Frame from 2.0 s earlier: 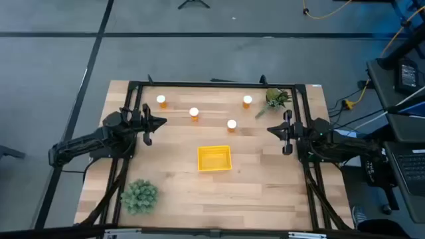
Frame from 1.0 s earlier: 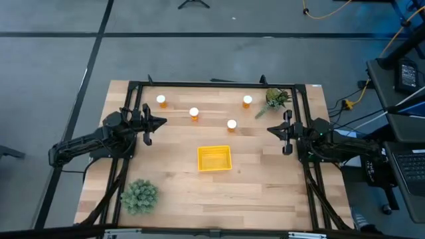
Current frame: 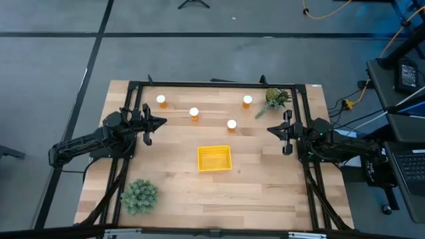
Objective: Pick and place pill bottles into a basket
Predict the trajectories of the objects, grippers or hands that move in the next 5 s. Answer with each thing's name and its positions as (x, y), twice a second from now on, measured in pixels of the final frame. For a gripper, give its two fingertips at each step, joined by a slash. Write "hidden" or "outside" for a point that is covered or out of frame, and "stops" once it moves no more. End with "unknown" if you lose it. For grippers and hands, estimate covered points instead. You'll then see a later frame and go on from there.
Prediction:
robot's left gripper: (167, 120)/(167, 120) (167, 120)/(167, 120) (167, 120)/(167, 121) (167, 120)/(167, 120) (167, 120)/(167, 120) (167, 120)/(167, 120) (167, 120)/(167, 120) (168, 121)/(168, 122) (168, 122)/(168, 122) (171, 124)/(171, 124) (178, 123)/(178, 123)
robot's right gripper: (267, 130)/(267, 129) (267, 130)/(267, 129) (267, 130)/(267, 129) (267, 130)/(267, 129) (267, 130)/(267, 129) (267, 130)/(267, 129) (267, 130)/(267, 129) (268, 129)/(268, 129) (268, 123)/(269, 122) (268, 118)/(268, 117) (261, 118)/(261, 117)

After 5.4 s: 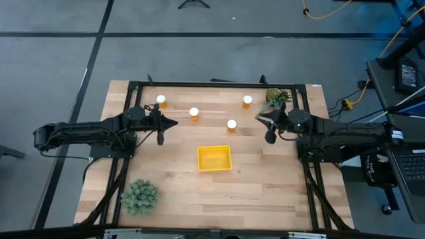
robot's right gripper: (257, 119)/(259, 115) (255, 122)/(260, 110) (253, 121)/(260, 111) (250, 120)/(257, 111) (248, 112)/(256, 105) (245, 108)/(253, 101) (242, 106)/(251, 99) (241, 105)/(249, 98) (242, 105)/(248, 99) stops

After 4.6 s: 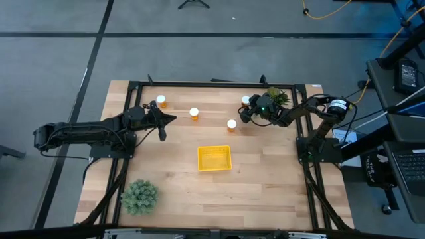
orange pill bottle with white cap: (246, 102) (243, 102) (243, 107) (245, 119) (243, 127) (239, 134) (235, 141) (229, 146) (224, 151) (219, 154) (220, 153)
robot's right gripper: (242, 104)/(248, 99) (239, 104)/(245, 98) (240, 110)/(244, 103) (243, 124)/(246, 115) (242, 134)/(243, 124) (237, 142)/(238, 133) (233, 146)/(233, 137) (222, 158)/(221, 148) stops

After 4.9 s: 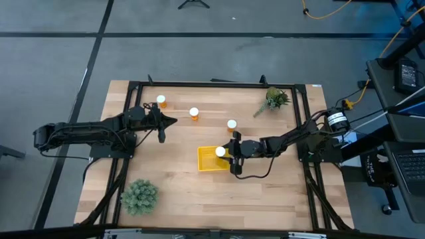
robot's left gripper: (177, 120)/(177, 120) (177, 120)/(177, 120) (177, 120)/(177, 120) (177, 120)/(177, 120) (177, 120)/(177, 120) (177, 121)/(177, 121) (177, 120)/(177, 121) (180, 123)/(180, 123) (181, 119)/(182, 125) (179, 111)/(183, 122) (181, 115)/(184, 125)
robot's right gripper: (219, 158)/(220, 149) (220, 158)/(220, 149) (220, 158)/(221, 148) (220, 159)/(221, 148) (219, 157)/(220, 146) (224, 151)/(225, 138) (231, 139)/(231, 134) (233, 132)/(234, 128) (233, 130)/(234, 126) (234, 125)/(235, 121) (236, 115)/(238, 111)

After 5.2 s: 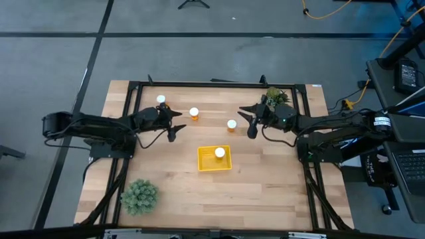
orange pill bottle with white cap: (194, 114) (194, 114) (194, 114) (194, 114) (194, 114) (194, 114) (195, 114) (195, 114) (190, 114) (190, 122) (192, 132)
robot's left gripper: (183, 115)/(186, 125) (186, 112)/(191, 122) (190, 110)/(196, 119) (192, 109)/(197, 118) (194, 110)/(199, 118) (194, 109)/(199, 118) (196, 111)/(199, 117) (196, 110)/(199, 117) (193, 111)/(194, 119) (188, 119)/(188, 128) (195, 130)/(193, 139)

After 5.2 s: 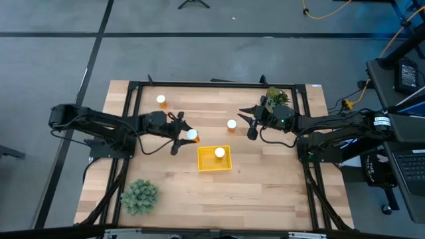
orange pill bottle with white cap: (193, 136) (200, 146) (207, 149) (208, 153) stops
robot's left gripper: (198, 133)/(197, 141) (204, 143)/(203, 152) (212, 145)/(212, 154) (212, 149)/(212, 158) (213, 149)/(213, 157) (212, 147)/(213, 156) (212, 147)/(213, 156) (212, 146)/(213, 157) (212, 146)/(213, 156) (206, 139)/(206, 150) (190, 126)/(193, 136)
robot's right gripper: (238, 114)/(239, 110) (239, 117)/(240, 113) (237, 124)/(238, 120) (237, 131)/(237, 127) stops

